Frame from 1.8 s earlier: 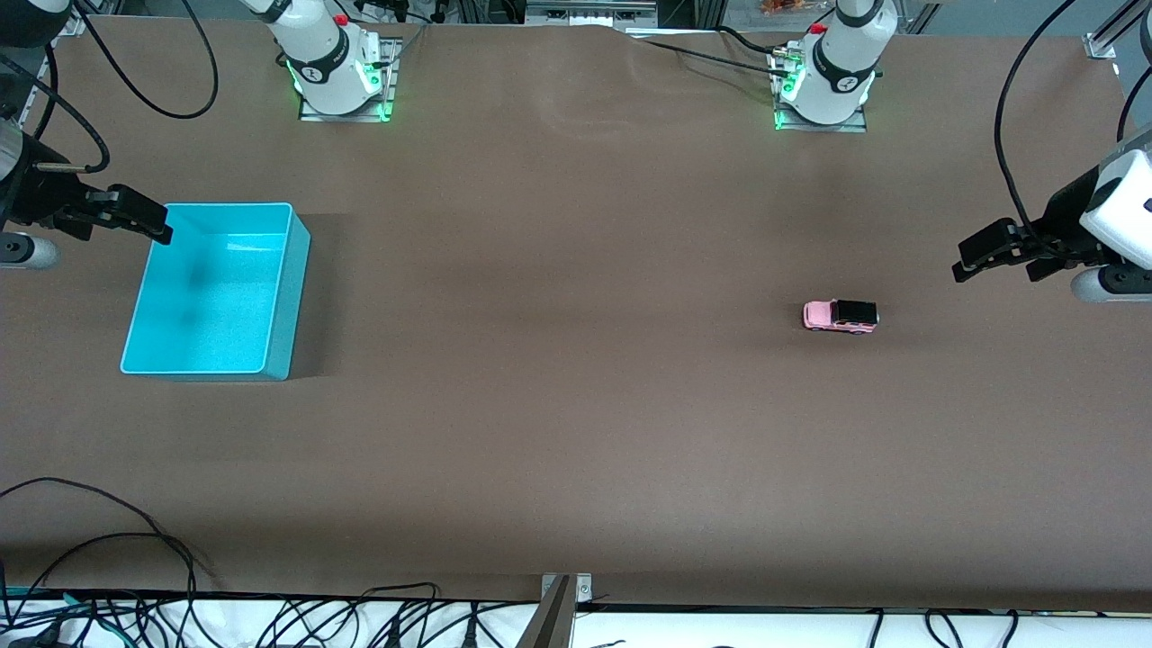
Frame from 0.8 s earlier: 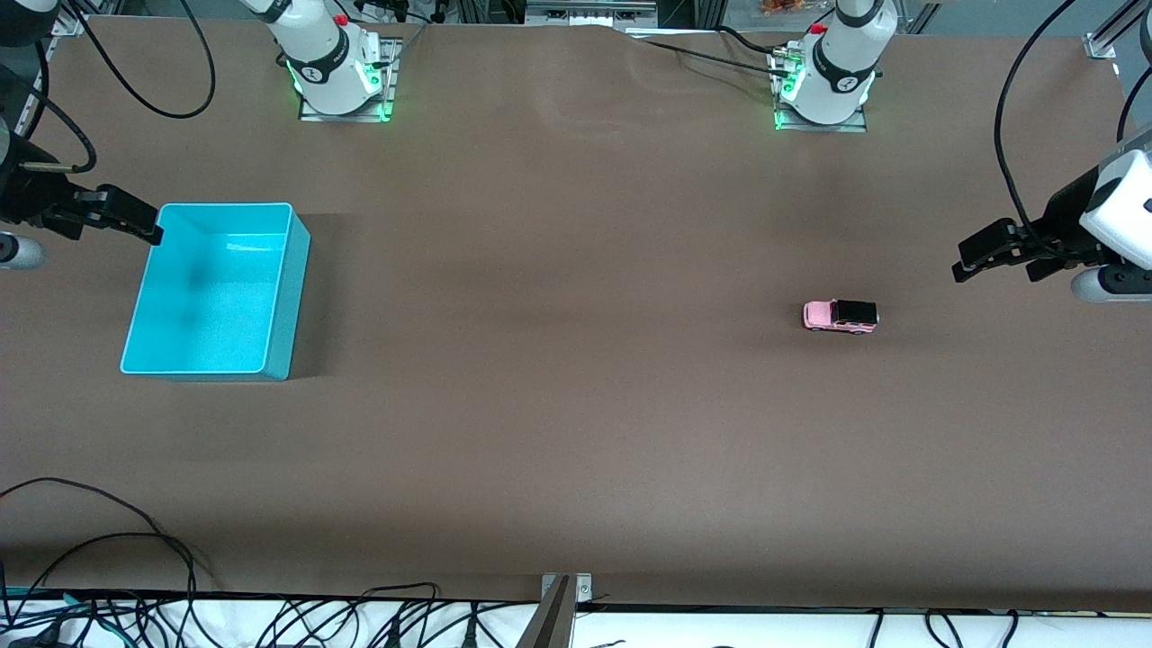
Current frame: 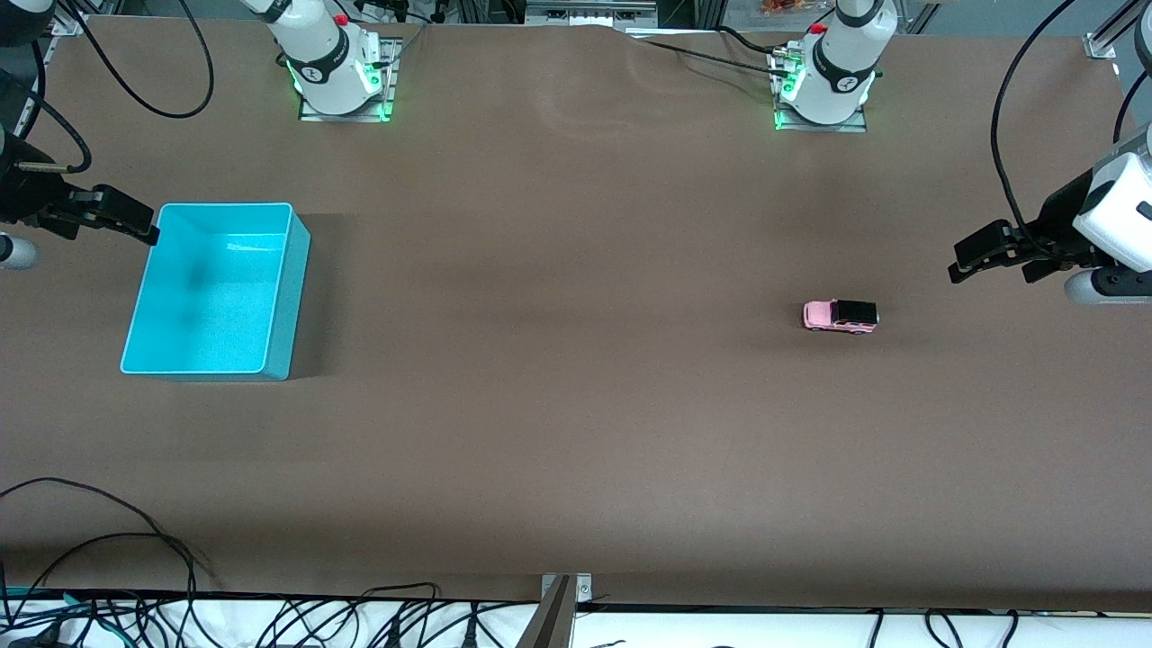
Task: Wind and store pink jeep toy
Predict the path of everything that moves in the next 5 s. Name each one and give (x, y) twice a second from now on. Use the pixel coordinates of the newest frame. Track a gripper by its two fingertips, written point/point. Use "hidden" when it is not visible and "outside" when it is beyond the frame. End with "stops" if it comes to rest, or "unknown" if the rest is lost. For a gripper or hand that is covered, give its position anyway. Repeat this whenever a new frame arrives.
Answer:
robot's left gripper: (954, 275)/(1023, 275) (954, 275)/(1023, 275) (954, 275)/(1022, 275) (953, 275)/(1022, 275) (953, 275)/(1021, 275) (953, 275)/(1021, 275) (953, 275)/(1021, 275) (953, 275)/(1021, 275) (953, 275)/(1022, 275) (948, 279)/(1016, 278) (933, 301)/(990, 277)

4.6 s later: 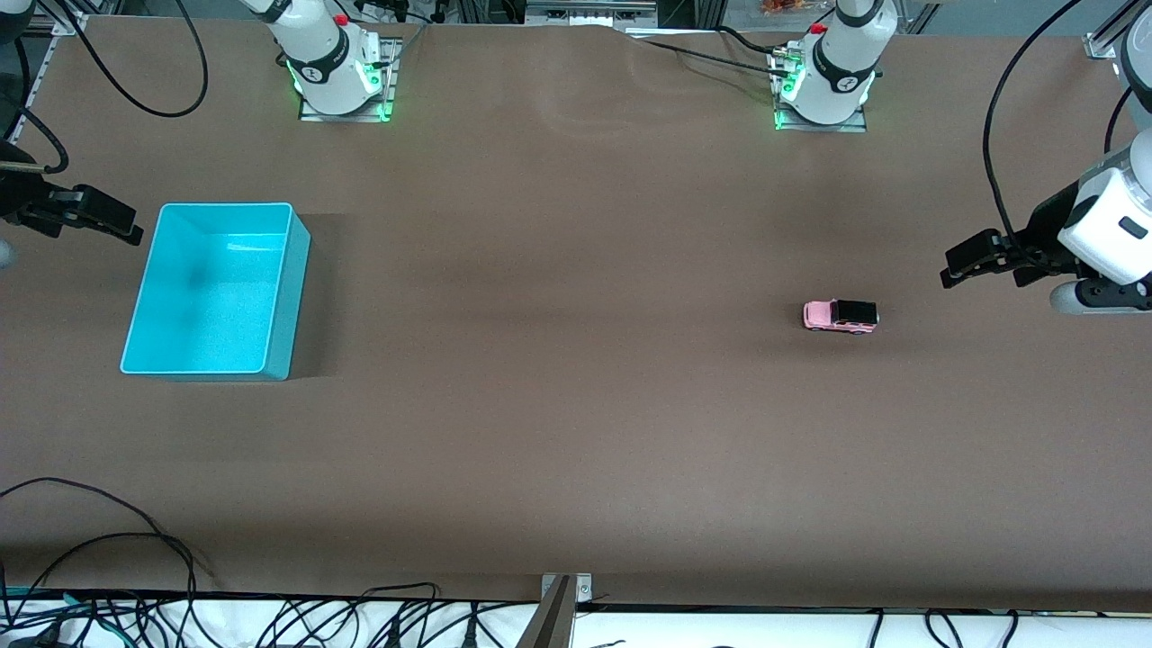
pink toy jeep: (841, 317) (841, 317) (841, 317) (841, 317) (841, 317) (841, 317) (839, 325) (780, 325) (746, 321) (770, 328) (816, 335)
robot's left gripper: (946, 280)/(1013, 279) (924, 309)/(975, 277) (879, 350)/(901, 298) (864, 354)/(868, 304) (857, 341)/(854, 296) (847, 334)/(844, 293) (848, 332)/(843, 308) (789, 338)/(785, 314) (745, 329)/(743, 306) (766, 333)/(763, 310) (831, 348)/(827, 324)

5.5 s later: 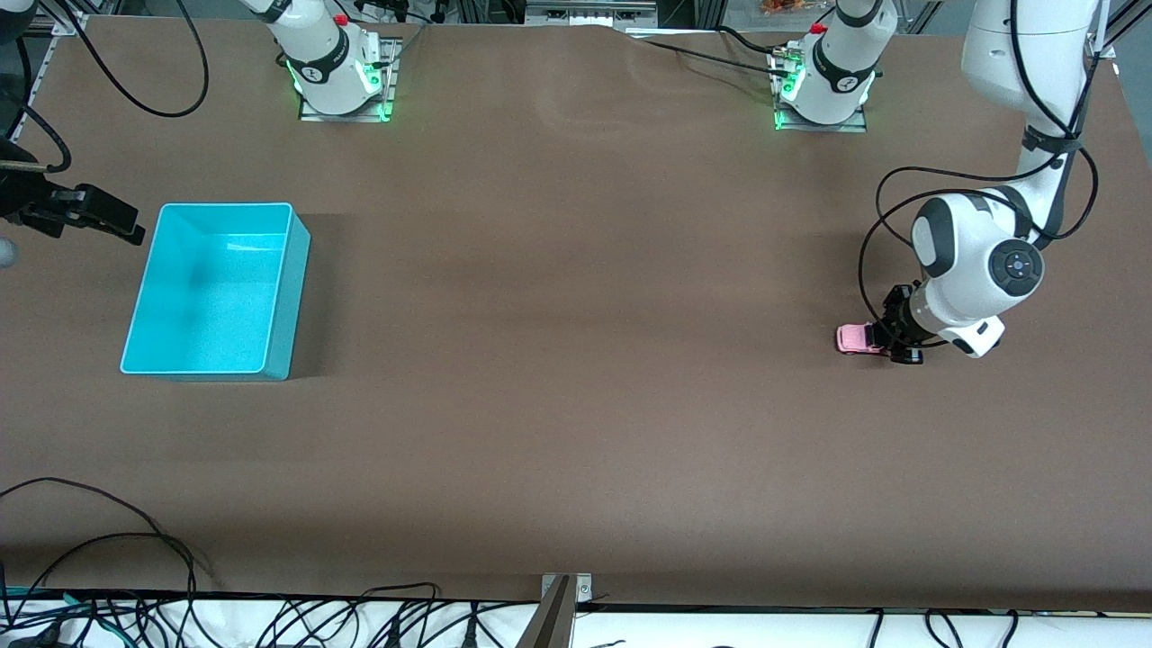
pink toy jeep: (875, 340) (877, 340) (839, 337) (730, 331) (621, 325) (517, 318) (415, 310) (333, 304) stops
robot's left gripper: (883, 351)/(879, 327) (911, 367)/(905, 323) (979, 360)/(981, 302) (1019, 347)/(1055, 303) (991, 331)/(1056, 317) (991, 323)/(1059, 313) (991, 322)/(1058, 312) (1002, 311)/(1069, 300) (1020, 301)/(1086, 290) (1018, 300)/(1084, 289) (994, 295)/(1061, 286)
robot's right gripper: (65, 231)/(138, 237) (65, 231)/(137, 238) (64, 231)/(137, 238) (63, 231)/(136, 238) (61, 231)/(134, 238) (61, 231)/(134, 238) (61, 231)/(134, 238) (61, 231)/(134, 238) (63, 231)/(136, 238) (77, 233)/(150, 238) (104, 237)/(177, 240)

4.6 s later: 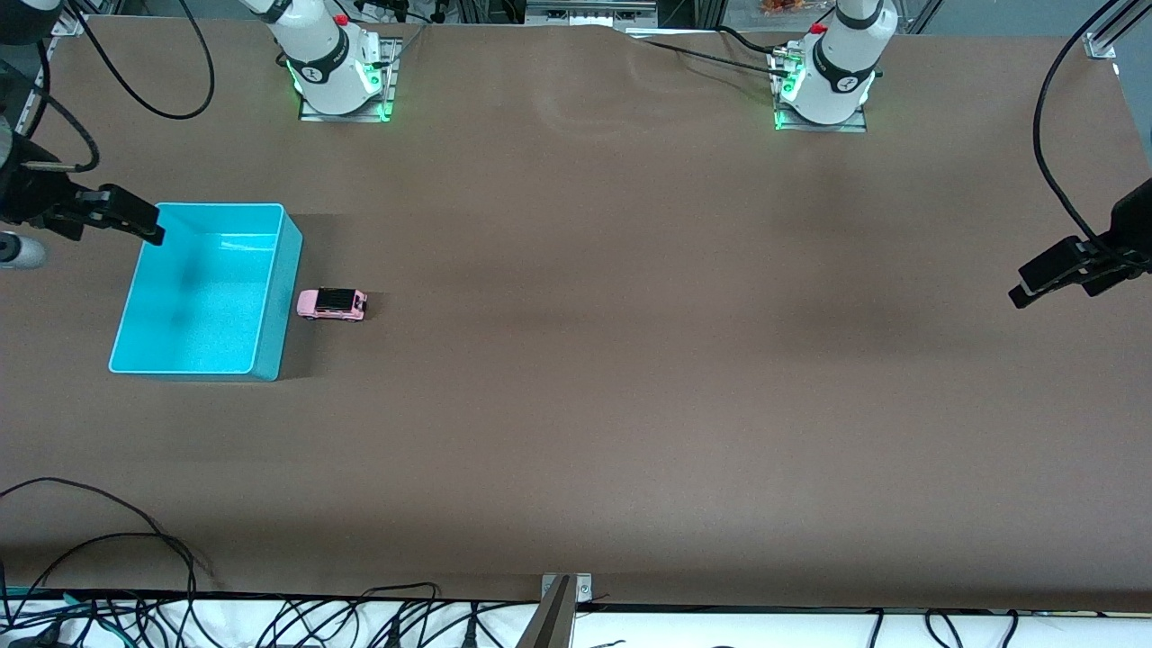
robot's left gripper: (1016, 300)/(1083, 289) (990, 292)/(1057, 284) (978, 285)/(1048, 277) (961, 283)/(1037, 277) stops
robot's right gripper: (86, 234)/(160, 238) (107, 240)/(179, 243) (121, 248)/(191, 251) (144, 260)/(211, 264) (205, 287)/(262, 290) (265, 292)/(316, 296) (304, 279)/(339, 307) (320, 274)/(342, 311) (329, 278)/(342, 317) (320, 283)/(331, 323) (321, 294)/(325, 319)

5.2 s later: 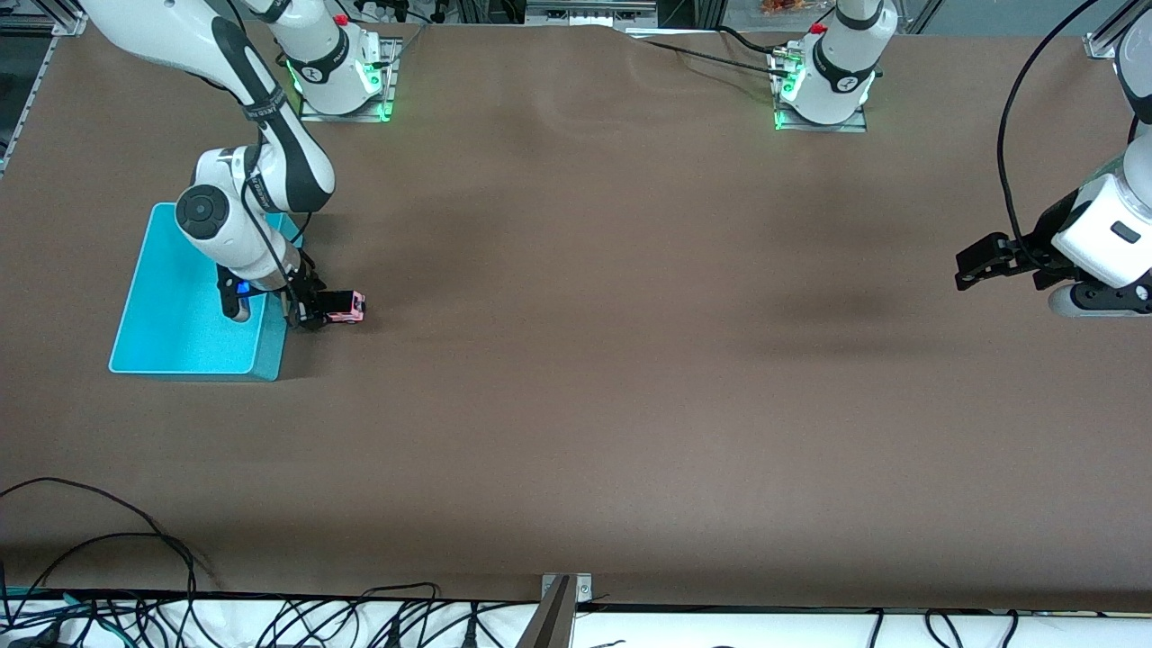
pink toy jeep: (329, 306) (331, 308) (320, 327) (297, 324) (247, 298) (203, 283) (208, 274) stops
robot's right gripper: (321, 290)/(326, 321) (325, 297)/(330, 322) (315, 319)/(320, 344) (288, 317)/(303, 342) (219, 292)/(249, 306) (179, 278)/(210, 286) (189, 271)/(217, 277) (197, 266)/(224, 273) (182, 264)/(226, 274) (143, 260)/(192, 270) (113, 267)/(170, 276)

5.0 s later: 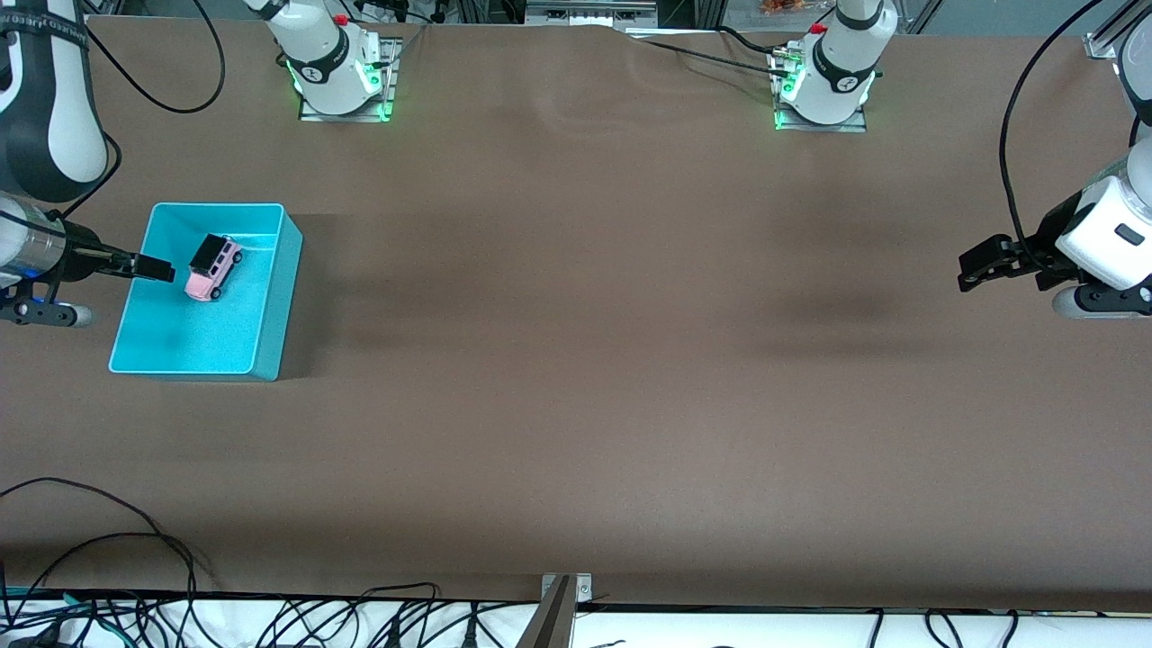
robot's right gripper: (113, 267)/(170, 276) (93, 247)/(154, 259) (116, 243)/(182, 250) (120, 236)/(186, 243) (120, 234)/(186, 239) (112, 231)/(180, 231) (95, 231)/(163, 232) stops

